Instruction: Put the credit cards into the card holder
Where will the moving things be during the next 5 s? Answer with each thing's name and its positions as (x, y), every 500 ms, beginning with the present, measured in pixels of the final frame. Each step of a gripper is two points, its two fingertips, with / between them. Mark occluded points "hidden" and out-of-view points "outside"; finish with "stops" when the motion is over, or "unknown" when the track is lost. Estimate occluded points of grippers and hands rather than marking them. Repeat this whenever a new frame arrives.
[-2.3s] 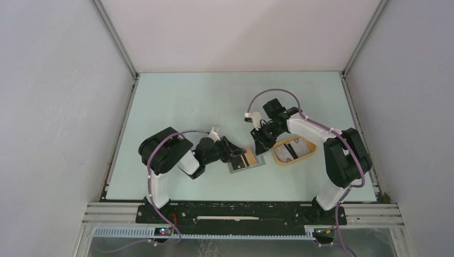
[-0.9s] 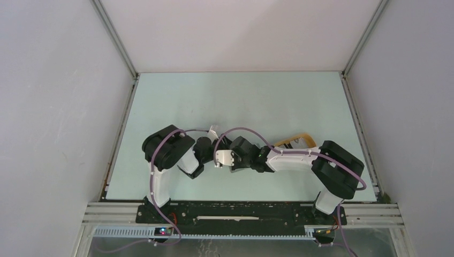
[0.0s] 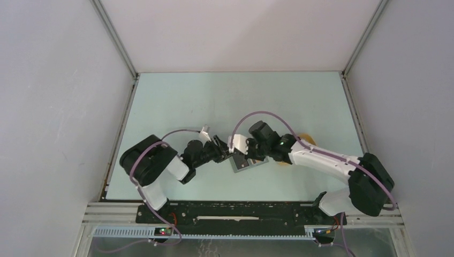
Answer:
robot's left gripper: (235, 151)/(239, 149) (218, 152)/(224, 152) (194, 152)/(209, 151) (209, 165)/(220, 163) (214, 169)/(225, 165) (220, 158)/(227, 156) (219, 158)/(223, 157) (212, 159)/(216, 157) (211, 161)/(216, 160) (215, 164)/(219, 163) (219, 167)/(223, 166)
robot's right gripper: (249, 154)/(249, 153) (259, 150)/(266, 140) (268, 147)/(275, 143) (269, 149)/(269, 149) (264, 144)/(264, 144) (259, 141)/(259, 141) (245, 153)/(245, 153) (237, 169)/(239, 163) (248, 149)/(250, 143) (255, 149)/(255, 149) (246, 159)/(249, 157)

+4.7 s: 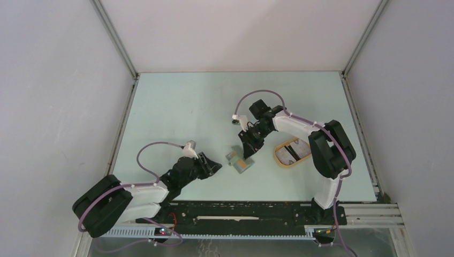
green card holder: (240, 160) (240, 160) (239, 160) (240, 159) (242, 159) (245, 150) (252, 134) hidden hidden hidden (251, 156)
robot's left gripper: (216, 166)/(221, 165) (219, 164)/(224, 162) (223, 162)/(232, 159) (232, 158)/(233, 157) (234, 157)/(234, 157) (228, 162)/(230, 161) (208, 152)/(214, 151) (201, 158)/(208, 157) (202, 160)/(209, 159) (202, 159)/(209, 159) (206, 158)/(213, 158)
robot's right gripper: (245, 157)/(247, 156) (246, 161)/(250, 157) (243, 162)/(248, 158) (244, 160)/(249, 157) (244, 159)/(247, 159) (247, 155)/(247, 155) (256, 132)/(256, 132) (265, 139)/(265, 139) (257, 149)/(257, 149) (253, 169)/(254, 158) (252, 162)/(254, 151)

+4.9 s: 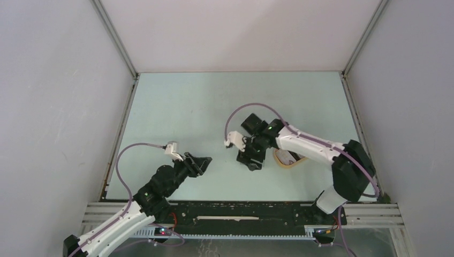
robot's left gripper: (203, 158)/(210, 158) (223, 161)/(226, 161) (248, 149)/(249, 149) (249, 154)/(250, 154) stops
robot's right gripper: (251, 169)/(253, 157) (258, 143)/(261, 138) (258, 134)/(262, 132) (257, 139)/(259, 137) (255, 138)/(257, 137) (255, 140)/(256, 140) (255, 139)/(255, 139) (254, 139)/(254, 139) (254, 140)/(254, 140) (258, 148)/(258, 148) (256, 149)/(256, 149)

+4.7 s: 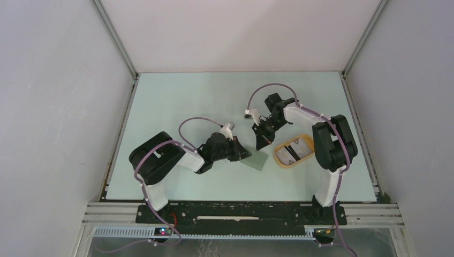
robot's right gripper: (257, 149)/(257, 149) (256, 151)/(256, 151) (256, 151)/(256, 151) (256, 149)/(256, 149) (255, 153)/(255, 153) (255, 155)/(255, 155) (255, 156)/(255, 156) (255, 156)/(255, 156) (255, 157)/(255, 157) (255, 158)/(255, 158) (254, 161)/(256, 157)

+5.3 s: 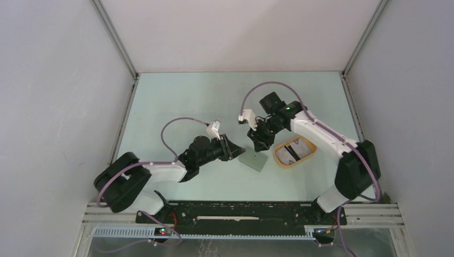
robot's left gripper: (242, 150)/(244, 150) (209, 132)/(223, 136) (188, 124)/(205, 132) (187, 129)/(204, 139) stops
robot's right gripper: (256, 150)/(257, 145) (284, 131)/(295, 113) (295, 115)/(314, 101) (300, 109)/(320, 100) (297, 113)/(316, 103) stops

